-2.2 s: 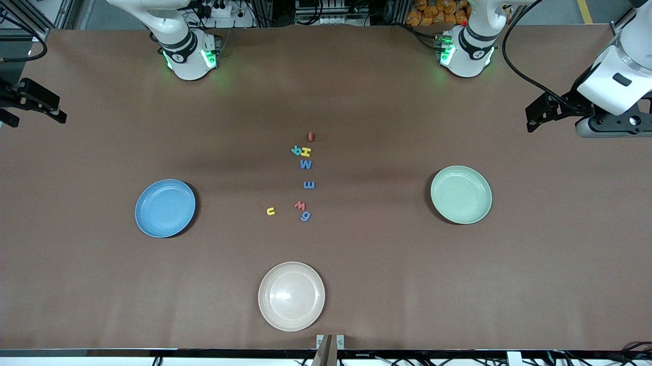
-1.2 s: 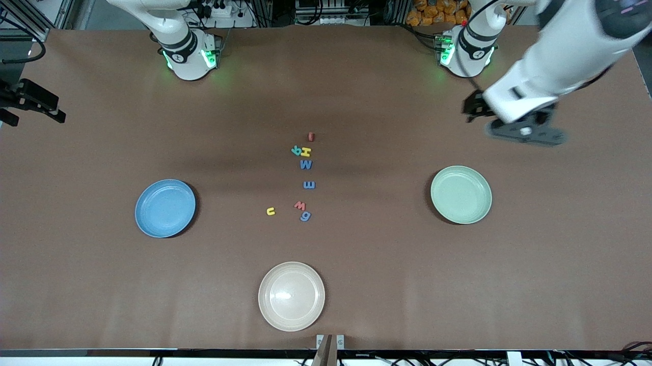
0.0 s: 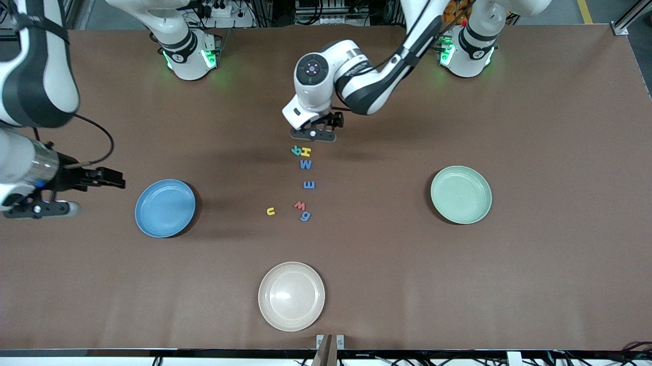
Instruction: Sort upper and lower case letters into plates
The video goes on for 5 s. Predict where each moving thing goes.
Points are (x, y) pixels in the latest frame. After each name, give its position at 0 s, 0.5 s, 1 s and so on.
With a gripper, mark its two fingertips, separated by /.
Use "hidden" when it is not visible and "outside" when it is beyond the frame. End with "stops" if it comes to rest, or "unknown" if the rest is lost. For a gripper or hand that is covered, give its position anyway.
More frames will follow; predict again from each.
robot's left gripper: (305, 125)/(332, 128) (302, 131)/(326, 136) (304, 134)/(326, 138) (300, 136)/(321, 138) (305, 136)/(318, 138) (309, 138)/(313, 138) (326, 144)/(329, 144) (392, 153)/(395, 154) (450, 171)/(453, 173) (457, 189)/(459, 191) (451, 187)/(467, 198)
robot's right gripper: (89, 188)/(124, 185) (120, 199)/(151, 197) (172, 213)/(200, 210) (234, 219)/(261, 215) (253, 219)/(279, 214) (257, 212)/(282, 206) (257, 212)/(282, 207) stops

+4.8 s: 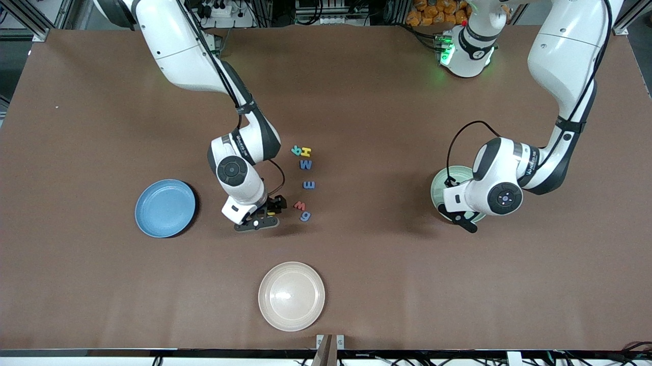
yellow letter u: (271, 211) hidden hidden hidden hidden hidden hidden (166, 217) stops
robot's left gripper: (454, 190)/(461, 195) (446, 186)/(470, 199) (410, 181)/(437, 188) (368, 171)/(395, 171) (321, 163)/(345, 155) (301, 161)/(323, 149) (299, 158)/(316, 147) stops
robot's right gripper: (253, 215)/(279, 210) (257, 215)/(276, 212) (262, 215)/(270, 214) (227, 228)/(234, 227) (168, 232)/(176, 231) (161, 227)/(169, 225) (162, 219)/(170, 217) (155, 216)/(173, 211) (158, 214)/(184, 208) (168, 213)/(195, 207) (168, 213)/(194, 207)

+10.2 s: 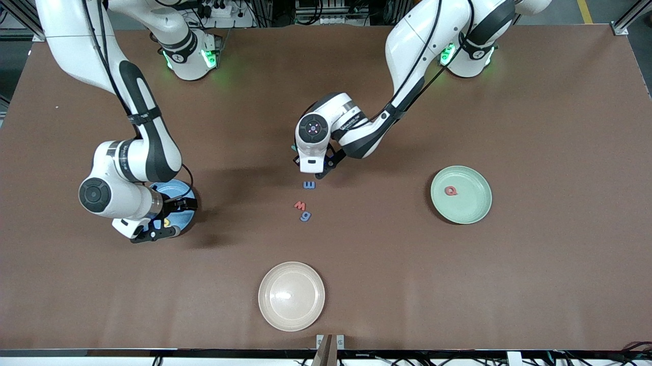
robot's left gripper: (307, 158)/(315, 150) (336, 160)/(346, 154) (392, 166)/(405, 167) (441, 183)/(453, 188) (453, 187)/(466, 193) (432, 182)/(458, 190) (405, 179)/(432, 180) (405, 179)/(432, 180) (405, 181)/(432, 181) (404, 182)/(432, 181) (395, 181)/(423, 180)
robot's right gripper: (168, 213)/(194, 207) (191, 215)/(218, 209) (241, 213)/(267, 206) (275, 215)/(298, 201) (284, 213)/(303, 195) (289, 213)/(306, 194) (288, 216)/(305, 197) (289, 217)/(305, 197) (290, 216)/(305, 199) (295, 214)/(301, 206) (274, 225)/(282, 219)

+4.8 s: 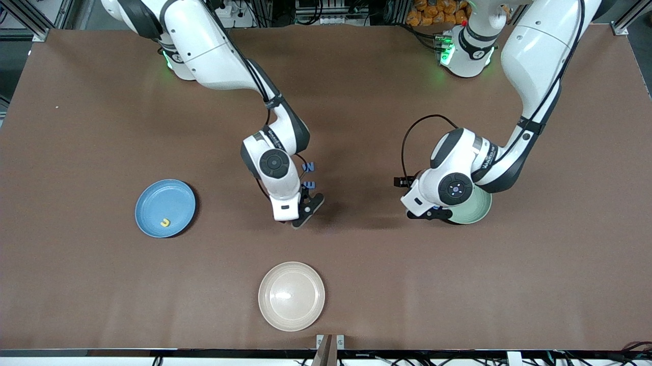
robot's left gripper: (402, 182)/(429, 181) (377, 176)/(404, 172) (324, 163)/(348, 154) (295, 154)/(311, 137) (289, 161)/(302, 143) (289, 161)/(300, 144) (290, 158)/(296, 149) (290, 157)/(295, 151) (297, 161)/(301, 155) (330, 163)/(336, 157) (380, 171)/(388, 167)
robot's right gripper: (291, 215)/(298, 208) (229, 233)/(238, 227) (155, 229)/(166, 226) (147, 223)/(165, 218) (139, 227)/(167, 219) (132, 213)/(159, 206) (118, 214)/(148, 206) (108, 210)/(139, 202) (119, 203)/(150, 195) (152, 204)/(183, 193) (212, 203)/(241, 193)

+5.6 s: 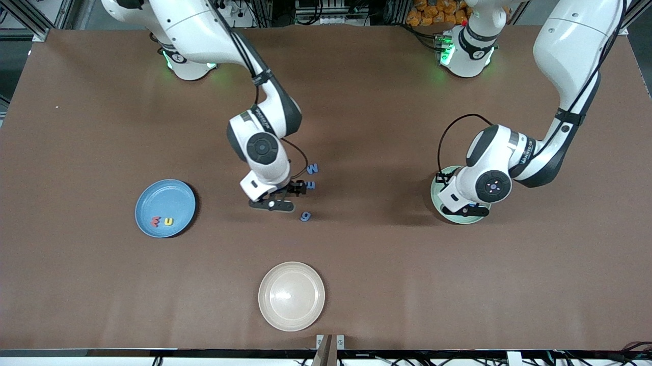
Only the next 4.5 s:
blue letter m: (309, 185) hidden hidden hidden hidden hidden hidden hidden hidden (252, 208)
robot's left gripper: (447, 178)/(457, 178) (439, 176)/(459, 177) (428, 179)/(455, 177) (418, 178)/(446, 175) (407, 176)/(434, 172) (407, 176)/(435, 172) (407, 177)/(434, 172) (407, 177)/(434, 173) (406, 177)/(433, 173) (358, 174)/(383, 164)
robot's right gripper: (269, 191)/(296, 193) (296, 181)/(322, 182) (298, 184)/(323, 185) (298, 184)/(323, 184) (297, 184)/(323, 184) (297, 184)/(322, 184) (295, 185)/(321, 186) (305, 183)/(318, 184) (298, 191)/(309, 192) (239, 207)/(251, 207)

